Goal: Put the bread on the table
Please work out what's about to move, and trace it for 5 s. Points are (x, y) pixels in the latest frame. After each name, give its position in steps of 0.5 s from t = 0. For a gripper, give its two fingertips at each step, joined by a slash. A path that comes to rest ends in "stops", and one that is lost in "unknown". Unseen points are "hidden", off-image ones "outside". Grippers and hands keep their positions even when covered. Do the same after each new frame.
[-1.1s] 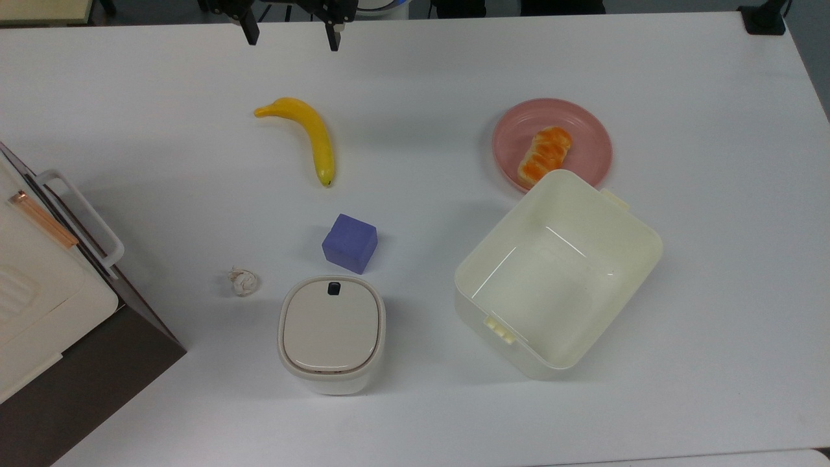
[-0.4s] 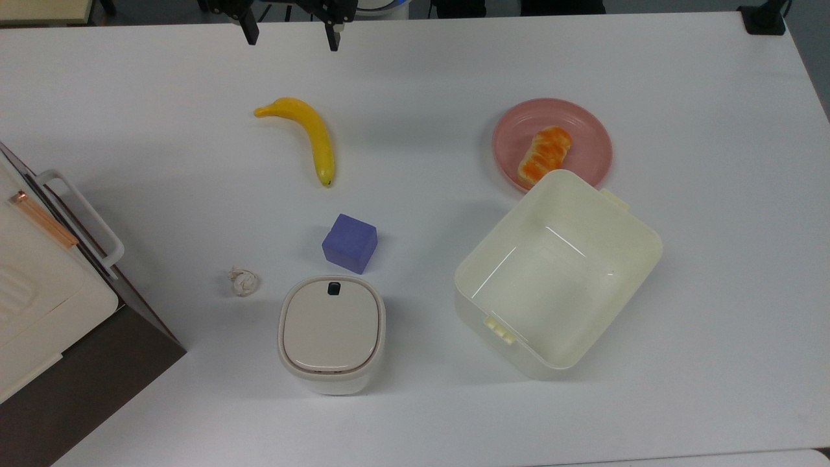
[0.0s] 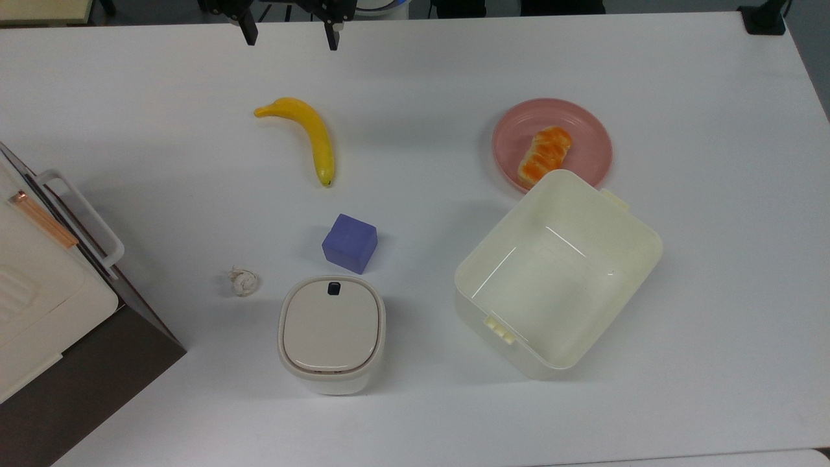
gripper: (258, 41)/(332, 47) (258, 42)/(332, 46) (272, 48)/(346, 51) (304, 65)/(375, 68) (412, 107)/(474, 113) (459, 117)/(517, 128) (499, 108)/(555, 114) (524, 107)/(579, 108) (517, 140)/(569, 147) (522, 150)/(564, 156) (535, 160)/(542, 161)

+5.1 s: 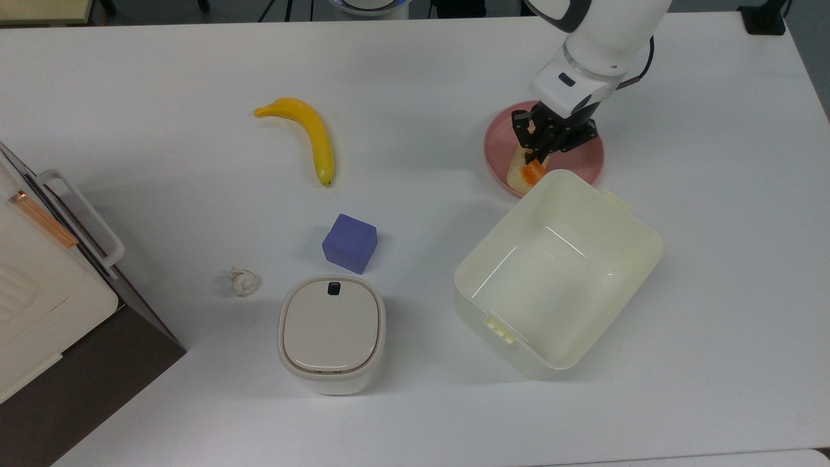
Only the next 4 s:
golden bread roll: (530, 161) (496, 134) (453, 146) (416, 158) stops
gripper: (530, 159)/(537, 160) (499, 122)/(504, 122) (418, 141)/(423, 141) (404, 150)/(437, 151) (368, 140)/(428, 150) (317, 75)/(386, 91) (253, 47)/(326, 65) (239, 45)/(314, 61) (234, 44)/(309, 59)

